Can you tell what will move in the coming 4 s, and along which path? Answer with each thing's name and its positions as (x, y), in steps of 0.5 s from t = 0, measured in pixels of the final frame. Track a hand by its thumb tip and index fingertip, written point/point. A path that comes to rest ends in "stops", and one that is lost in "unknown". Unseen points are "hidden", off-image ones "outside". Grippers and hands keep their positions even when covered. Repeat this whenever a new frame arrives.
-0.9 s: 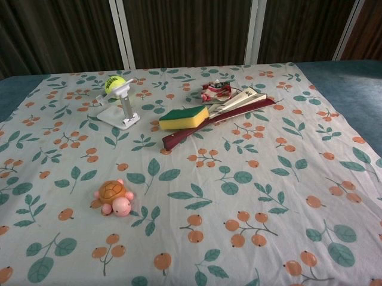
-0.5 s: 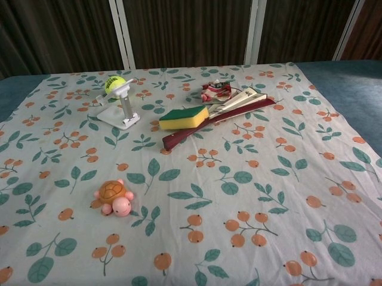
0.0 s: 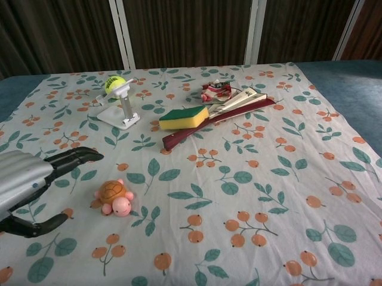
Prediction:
pink toy turtle with orange shell: (114, 197) (114, 197) (109, 199) (110, 193) (112, 190) (112, 189) (112, 190) (114, 198) (114, 200)
five-fingered robot hand: (66, 216)/(103, 157) (106, 220)/(139, 176) (101, 209)/(119, 185) (103, 197)/(114, 182) (105, 196)/(118, 179) (105, 194)/(118, 179) (106, 192)/(116, 180) (99, 202)/(125, 157) outside

